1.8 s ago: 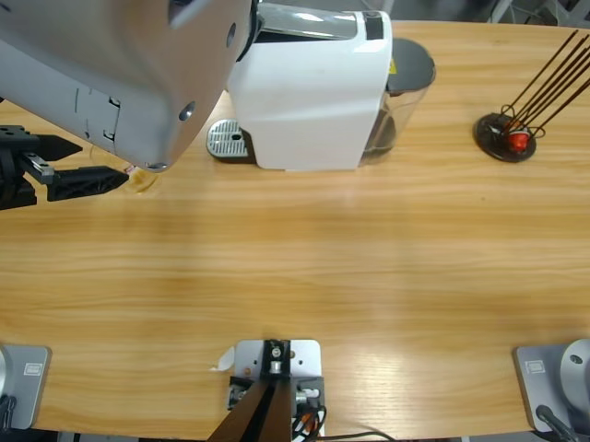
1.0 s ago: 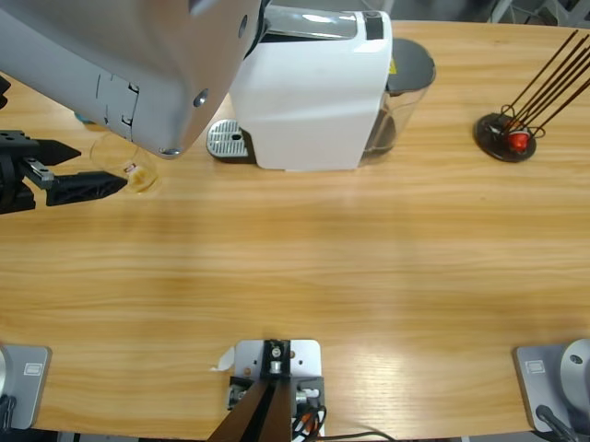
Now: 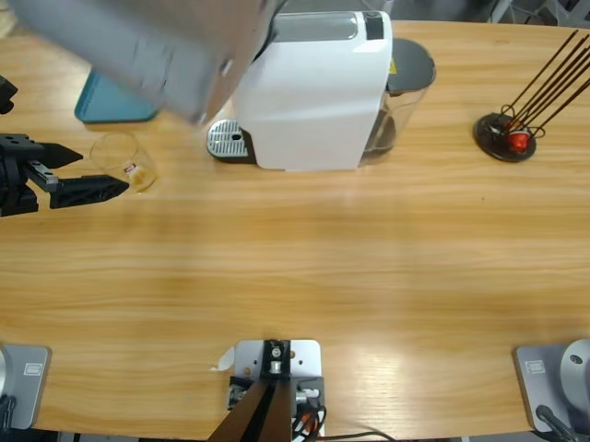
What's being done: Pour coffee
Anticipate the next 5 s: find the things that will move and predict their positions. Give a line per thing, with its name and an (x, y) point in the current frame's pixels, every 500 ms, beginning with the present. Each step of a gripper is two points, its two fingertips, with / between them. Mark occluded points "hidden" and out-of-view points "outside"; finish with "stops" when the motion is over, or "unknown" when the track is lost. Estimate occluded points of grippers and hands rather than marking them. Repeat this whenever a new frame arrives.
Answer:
clear glass cup: (124, 162) (124, 162) (124, 162) (124, 162) (124, 163) (118, 167) (110, 171) (107, 172) (105, 173) stops
robot's left gripper: (60, 156)/(102, 186) (60, 156)/(102, 186) (46, 150)/(90, 180) (30, 141)/(73, 156) (71, 160)/(114, 174) (87, 155)/(132, 167) (27, 113)/(77, 128) (67, 152)/(112, 164) (86, 163)/(130, 174) (2, 129)/(56, 140) (40, 155)/(89, 160)
robot's right gripper: (232, 56)/(270, 8) (301, 23)/outside (460, 71)/(544, 16) (472, 195)/(535, 150) (456, 216)/(515, 173) (458, 217)/(516, 174) (453, 216)/(510, 174) (451, 220)/(508, 178) (450, 221)/(506, 179) (445, 222)/(501, 180) (445, 223)/(500, 182)

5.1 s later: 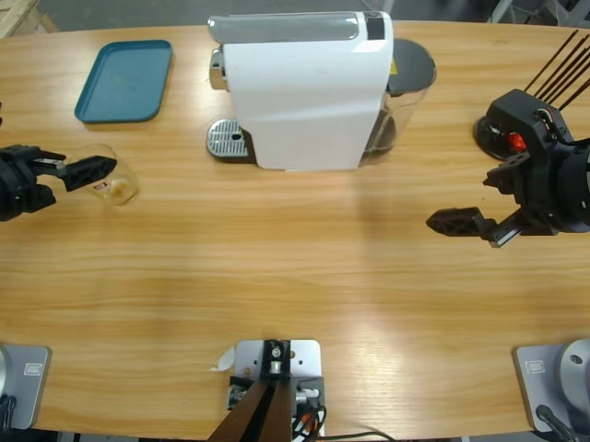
clear glass cup: (102, 174) (102, 174) (102, 174) (102, 173) (108, 171) (126, 167) (145, 164) (177, 132) (199, 117) (215, 114) (215, 116)
robot's left gripper: (49, 160)/(98, 165) (52, 159)/(103, 167) (50, 159)/(103, 166) (59, 163)/(112, 169) (65, 164)/(111, 168) (89, 167)/(90, 167) (125, 150)/(138, 156) (159, 111)/(171, 119) (179, 98)/(190, 106) (195, 93)/(218, 111) (190, 90)/(229, 123)

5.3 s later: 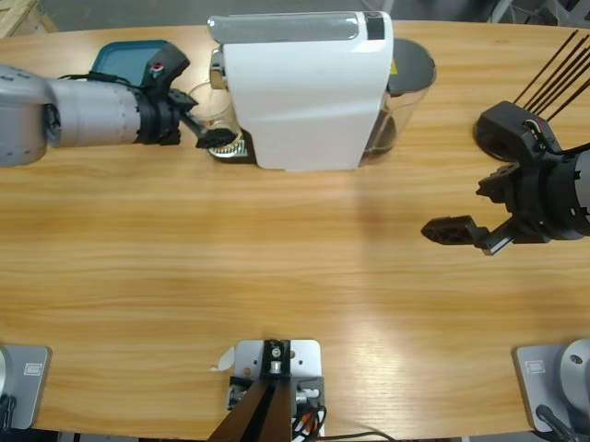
robot's left gripper: (185, 100)/(223, 134) (51, 109)/(93, 156) outside/(26, 190) outside/(35, 191) outside/(42, 190) outside/(45, 191) outside/(45, 191) (3, 148)/(49, 192) stops
robot's right gripper: (439, 233)/(493, 192) (431, 237)/(483, 197) (477, 129)/(477, 129) (492, 59)/(492, 59) outside outside (374, 9)/(374, 9) outside (384, 1)/(384, 1) stops

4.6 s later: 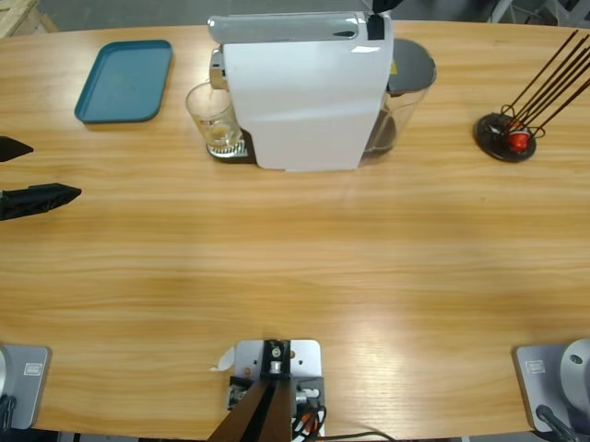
robot's left gripper: (6, 149)/(52, 192) (6, 148)/(52, 192) (13, 152)/(59, 192) outside/(41, 191) outside/(28, 209) (2, 161)/(32, 209) (5, 165)/(35, 213) stops
robot's right gripper: (384, 3)/(384, 3) (370, 11)/outside (435, 12)/outside (470, 183)/(504, 135) (464, 226)/(488, 171) (454, 232)/(478, 174) (450, 235)/(474, 178) stops

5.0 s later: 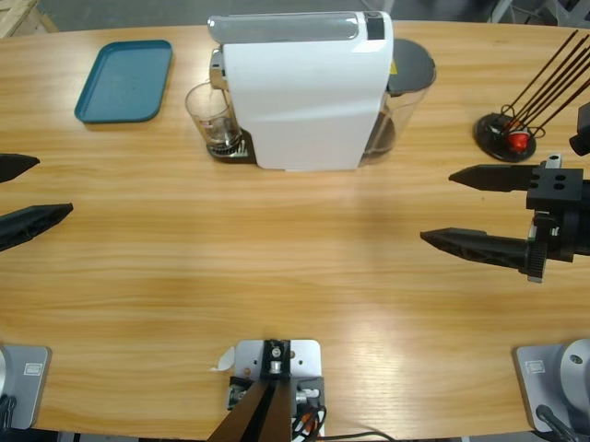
robot's left gripper: (5, 166)/(35, 213) (5, 164)/(35, 212) (7, 165)/(37, 212) (7, 164)/(37, 211) (7, 164)/(37, 211) (7, 164)/(37, 211) (10, 165)/(40, 213) (11, 166)/(40, 214) (11, 166)/(40, 214) (12, 166)/(40, 214) (18, 167)/(47, 214)

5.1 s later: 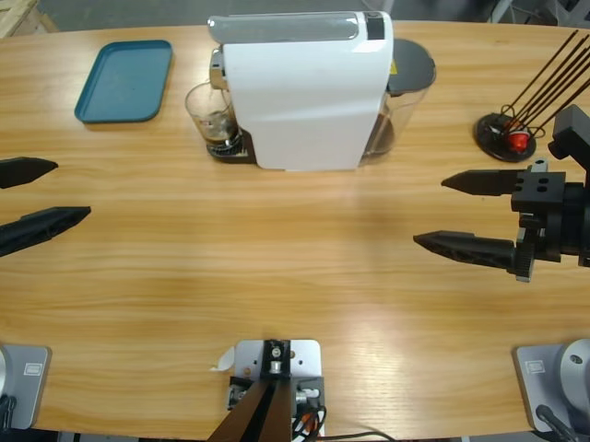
clear glass cup: (213, 117) (213, 117) (213, 117) (213, 117) (213, 117) (215, 118) (172, 106) (120, 87) (85, 60) (97, 74) (104, 80)
robot's left gripper: (27, 169)/(56, 214) (93, 137)/(127, 173) (167, 108)/(205, 139) (182, 105)/(217, 133) (189, 93)/(221, 119) (211, 112)/(211, 112) (200, 114)/(200, 114) (106, 83)/(106, 83) (76, 56)/(76, 56) (90, 68)/(90, 68) (78, 72)/(120, 76)
robot's right gripper: (441, 241)/(464, 187) (437, 244)/(460, 190) (425, 249)/(448, 199) (422, 246)/(446, 197) (420, 249)/(444, 202) stops

